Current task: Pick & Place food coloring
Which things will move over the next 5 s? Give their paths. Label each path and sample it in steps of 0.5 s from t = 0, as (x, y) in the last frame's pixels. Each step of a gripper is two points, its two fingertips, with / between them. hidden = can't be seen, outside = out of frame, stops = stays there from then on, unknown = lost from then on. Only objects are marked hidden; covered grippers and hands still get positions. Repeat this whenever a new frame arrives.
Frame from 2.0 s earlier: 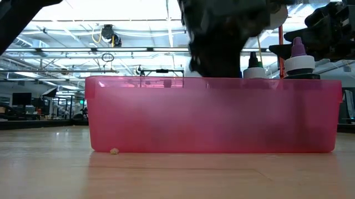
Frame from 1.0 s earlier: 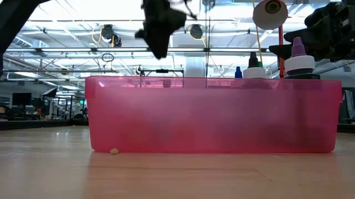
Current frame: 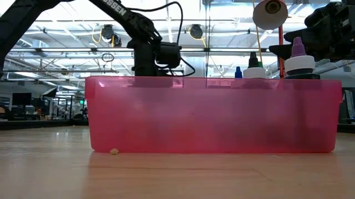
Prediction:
small dark food coloring bottle: hidden hidden hidden hidden (139, 3) (157, 36) (186, 89) (205, 130) (209, 136) stops
robot's left gripper: (143, 118)/(151, 117) (146, 119)/(153, 119) (141, 130)/(148, 132) (143, 129)/(145, 130) (162, 53)/(163, 50) outside (215, 90)/(217, 88) (212, 141)/(215, 142) (210, 140)/(222, 142) (215, 21)/outside outside

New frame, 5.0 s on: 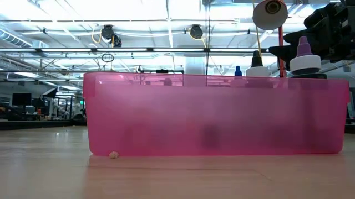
robot's left gripper: outside outside outside (85, 29)/(74, 15) (88, 55)/(77, 45) stops

